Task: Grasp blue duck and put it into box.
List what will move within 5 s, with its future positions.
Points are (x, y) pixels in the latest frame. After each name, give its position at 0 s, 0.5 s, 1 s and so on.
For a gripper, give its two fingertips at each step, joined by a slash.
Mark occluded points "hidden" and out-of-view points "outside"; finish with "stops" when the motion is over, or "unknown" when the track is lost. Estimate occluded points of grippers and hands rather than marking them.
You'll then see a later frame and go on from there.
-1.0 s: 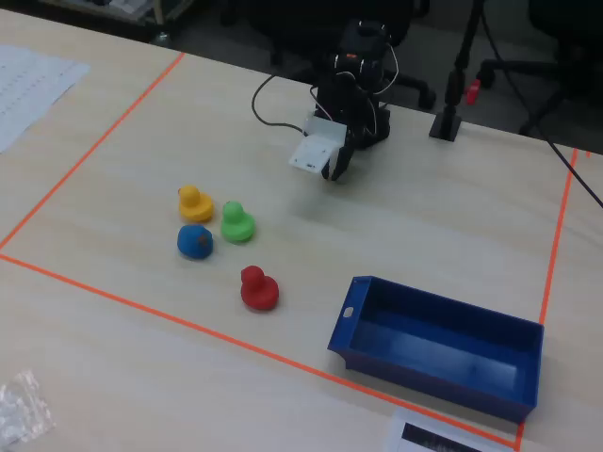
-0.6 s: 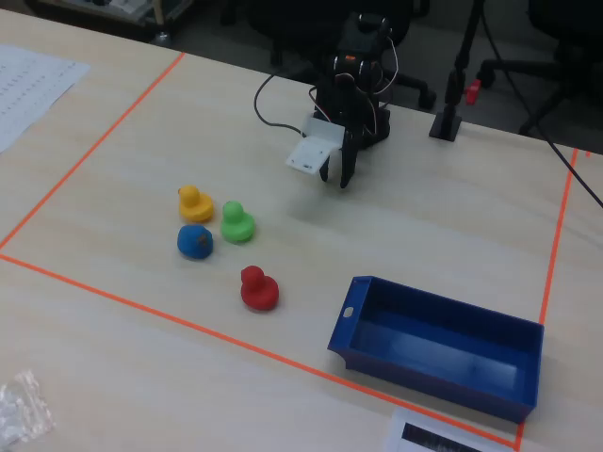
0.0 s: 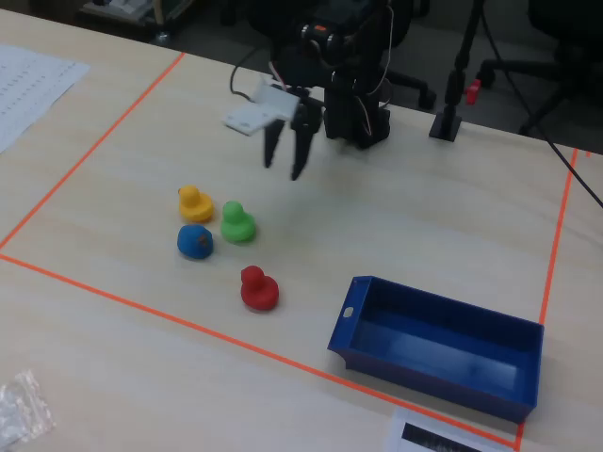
blue rubber duck: (195, 242) (195, 242) (195, 242) (194, 242) (192, 241) (264, 246) (384, 255) (418, 290) (451, 325) (458, 332) (458, 332)
black robot gripper: (268, 168)/(294, 180) (191, 191)/(214, 212) (183, 211)/(206, 234) (183, 221)/(204, 244) (189, 227)/(201, 242) (262, 234)/(273, 247) (379, 243)/(394, 255) (380, 246)/(397, 254) (380, 248)/(401, 253) (360, 223)/(376, 226) (335, 192)/(345, 194)

